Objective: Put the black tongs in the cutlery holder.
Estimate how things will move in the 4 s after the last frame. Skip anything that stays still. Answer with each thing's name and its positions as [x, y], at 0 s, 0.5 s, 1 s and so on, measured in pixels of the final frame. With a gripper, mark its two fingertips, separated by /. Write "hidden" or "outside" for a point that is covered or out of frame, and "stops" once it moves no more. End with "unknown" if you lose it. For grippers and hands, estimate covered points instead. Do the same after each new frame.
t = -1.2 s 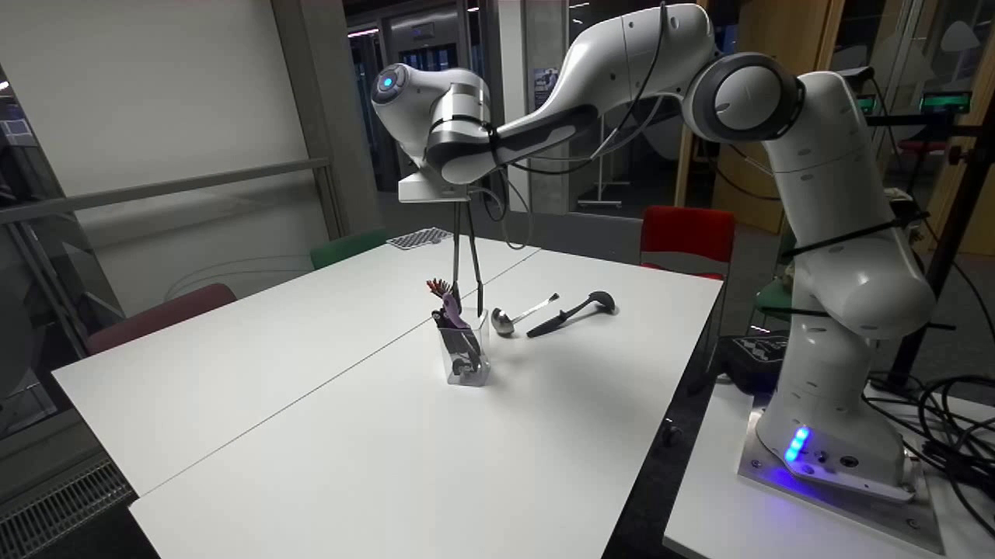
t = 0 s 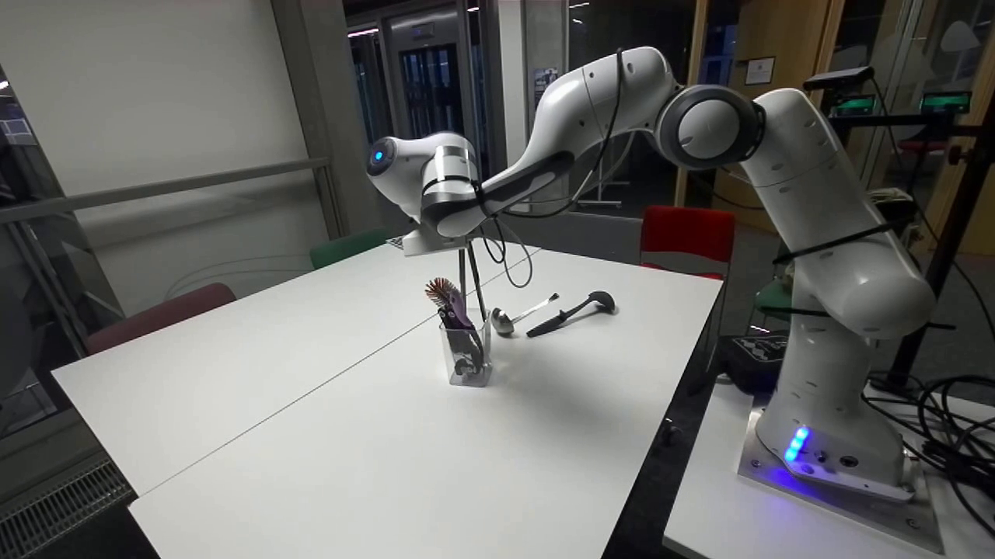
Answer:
gripper: [470, 237]/[459, 239] [472, 241]/[461, 243] [474, 244]/[462, 247] [490, 258]/[461, 268] [489, 247]/[457, 257] [491, 202]/[457, 208] [533, 195]/[503, 193] [557, 209]/[529, 202] [559, 212]/[530, 204]

